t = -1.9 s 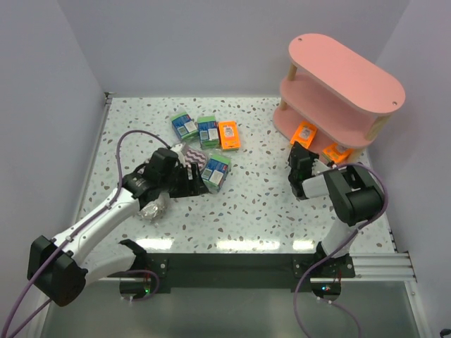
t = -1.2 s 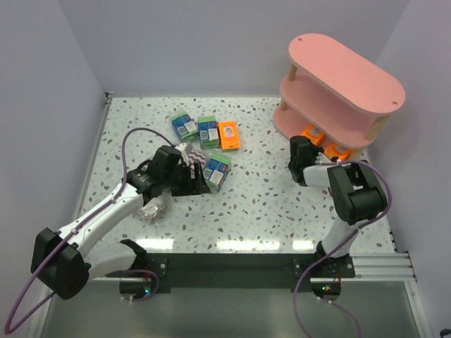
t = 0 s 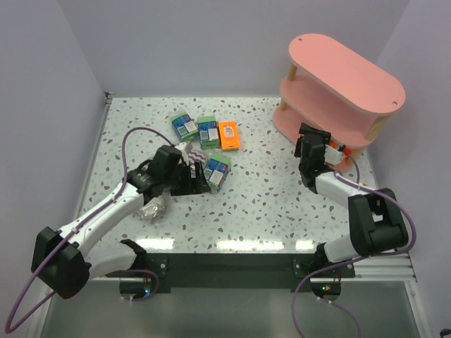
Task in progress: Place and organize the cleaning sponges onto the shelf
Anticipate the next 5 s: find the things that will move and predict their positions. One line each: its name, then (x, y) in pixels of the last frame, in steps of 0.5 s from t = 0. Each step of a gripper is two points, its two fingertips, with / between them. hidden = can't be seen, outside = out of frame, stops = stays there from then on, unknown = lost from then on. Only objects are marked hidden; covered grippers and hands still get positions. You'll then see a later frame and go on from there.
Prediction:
orange sponge pack: (229, 135) (229, 135) (229, 135) (228, 132) (247, 131) (267, 128) (286, 124) (292, 120) (295, 120) stops
robot's left gripper: (192, 191)/(210, 189) (190, 188)/(208, 186) (183, 189)/(202, 187) (182, 189)/(201, 187) (182, 190)/(201, 187) (184, 192)/(203, 189) (185, 189)/(204, 188) stops
robot's right gripper: (303, 124)/(300, 138) (249, 144)/(254, 157) (228, 137)/(233, 149) (228, 142)/(230, 148) (243, 142)/(243, 142) (272, 128)/(272, 128) (281, 131)/(281, 131) (283, 124)/(283, 124) (287, 125)/(287, 125) (290, 122)/(289, 126) (286, 120)/(285, 131)

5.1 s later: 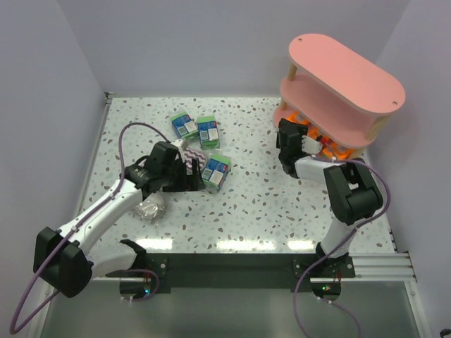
green and blue sponge pack: (216, 172) (216, 172) (217, 170) (226, 169) (232, 170) (230, 171) (233, 163) (257, 147) (304, 117) (338, 113) (352, 118)
robot's left gripper: (183, 187)/(204, 186) (189, 177)/(205, 176) (201, 174)/(202, 174) (216, 175)/(217, 175) (233, 185)/(234, 185) (207, 177)/(214, 176) (193, 182)/(200, 181) (194, 180)/(200, 180) stops
robot's right gripper: (283, 119)/(282, 131) (240, 158)/(249, 166) (247, 185)/(258, 189) (251, 191)/(263, 195) (249, 187)/(262, 192) (239, 177)/(252, 184) (242, 175)/(242, 175) (258, 159)/(258, 160) (303, 131)/(303, 131) (335, 122)/(335, 122) (344, 126)/(344, 126)

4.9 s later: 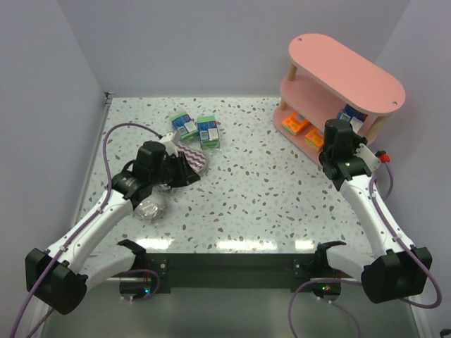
green and blue sponge pack: (208, 132) (208, 132) (208, 132) (208, 132) (213, 134) (224, 139) (241, 152) (246, 155) (245, 154) (246, 150) (251, 153)
robot's left gripper: (195, 177)/(199, 177) (194, 179)/(199, 178) (187, 176)/(202, 173) (191, 139)/(199, 137) (200, 132)/(210, 130) (207, 140)/(215, 137) (236, 164)/(243, 161) (223, 169)/(232, 165) (189, 166)/(200, 161) (183, 176)/(194, 172) (183, 177)/(193, 173)
robot's right gripper: (343, 125)/(343, 125) (346, 126)/(345, 127) (346, 107)/(339, 126) (291, 135)/(298, 152) (279, 161)/(292, 174) (275, 166)/(289, 179) (261, 159)/(276, 171) (247, 162)/(259, 177) (245, 159)/(250, 174) (248, 160)/(249, 163) (254, 155)/(254, 155)

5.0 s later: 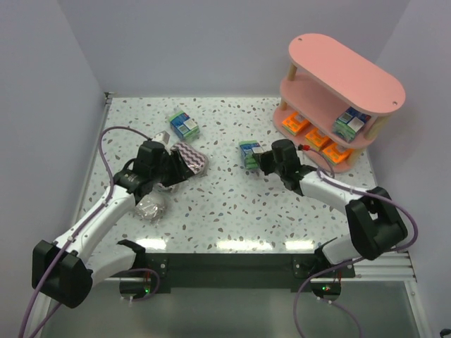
green and blue sponge pack: (251, 154) (272, 127) (299, 108) (313, 103) (318, 105) (323, 103) stops
green and blue sponge pack: (184, 125) (184, 125) (184, 125) (184, 125) (184, 125) (184, 125) (184, 125) (184, 125) (184, 125) (184, 125) (204, 131)
robot's left gripper: (183, 177)/(193, 173) (183, 178)/(193, 174) (184, 178)/(193, 175) (184, 178)/(193, 175) (184, 178)/(193, 176) (184, 178)/(193, 176) (184, 180)/(193, 177) (182, 164)/(193, 160) (162, 134)/(168, 131) (170, 126)/(177, 120) (191, 128)/(195, 125)
robot's right gripper: (254, 155)/(254, 155) (278, 124)/(278, 124) (308, 102)/(308, 102) (319, 95)/(319, 95) (316, 108)/(316, 108) (318, 112)/(318, 112) (320, 111)/(319, 113) (314, 100)/(313, 118) (275, 119)/(284, 134) (261, 147)/(276, 157) (259, 155)/(275, 165)

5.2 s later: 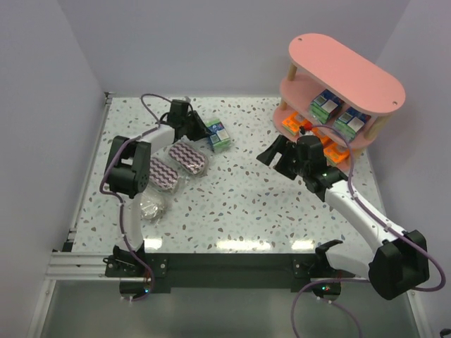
green and blue sponge pack: (218, 134) (235, 165) (236, 176) (234, 178) (232, 176) (253, 135) (273, 103) (287, 91) (293, 94) (295, 91) (299, 88)
robot's left gripper: (208, 135)/(211, 133) (227, 166)/(229, 165) (228, 175)/(230, 174) (225, 181)/(228, 179) (215, 177)/(228, 170) (182, 150)/(196, 142) (181, 155)/(196, 147) (177, 159)/(192, 151) (176, 160)/(191, 152) stops
robot's right gripper: (258, 157)/(275, 167) (250, 170)/(265, 181) (241, 179)/(252, 190) (241, 183)/(246, 188) (242, 183)/(242, 183) (257, 146)/(257, 146) (281, 97)/(281, 97) (288, 95)/(288, 96) (292, 99)/(292, 99) stops

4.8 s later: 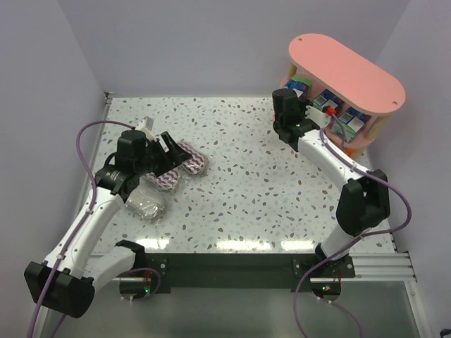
purple zigzag sponge pack: (188, 158) (188, 158) (188, 158) (188, 158) (188, 158) (188, 158) (189, 157) (197, 154) (233, 107) (327, 61) (382, 68)
robot's left gripper: (177, 163)/(191, 155) (178, 165)/(192, 157) (180, 165)/(193, 157) (179, 164)/(193, 156) (170, 163)/(186, 153) (163, 160)/(177, 150) (159, 166)/(174, 156) (159, 168)/(174, 159) (162, 168)/(176, 159) (165, 168)/(178, 159) (168, 169)/(181, 160)
robot's right gripper: (290, 98)/(290, 98) (293, 90)/(292, 102) (298, 81)/(297, 95) (283, 78)/(284, 94) (241, 103)/(251, 116) (206, 163)/(221, 170) (197, 163)/(209, 171) (205, 167)/(206, 167) (235, 120)/(235, 120) (335, 75)/(335, 76) (373, 84)/(373, 85)

